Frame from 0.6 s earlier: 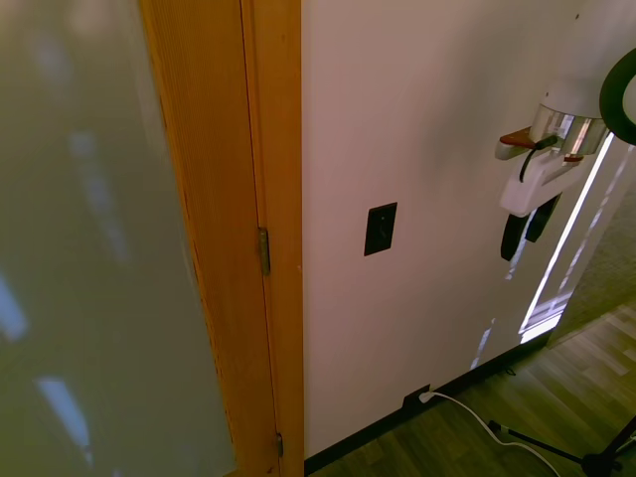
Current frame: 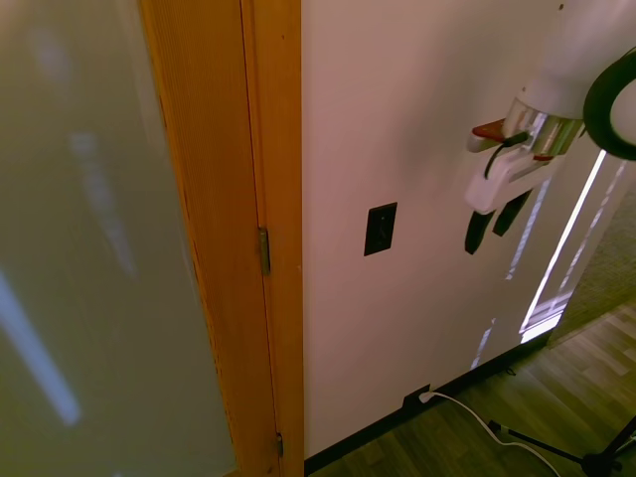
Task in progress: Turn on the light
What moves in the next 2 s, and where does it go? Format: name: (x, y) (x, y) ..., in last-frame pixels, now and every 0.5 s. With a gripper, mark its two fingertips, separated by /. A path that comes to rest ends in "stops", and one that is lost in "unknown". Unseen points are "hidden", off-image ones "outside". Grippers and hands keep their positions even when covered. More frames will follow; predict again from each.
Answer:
robot gripper: (470, 253)/(498, 235) (405, 259)/(437, 244) (394, 256)/(417, 246) (383, 252)/(397, 248) (375, 249)/(381, 249)

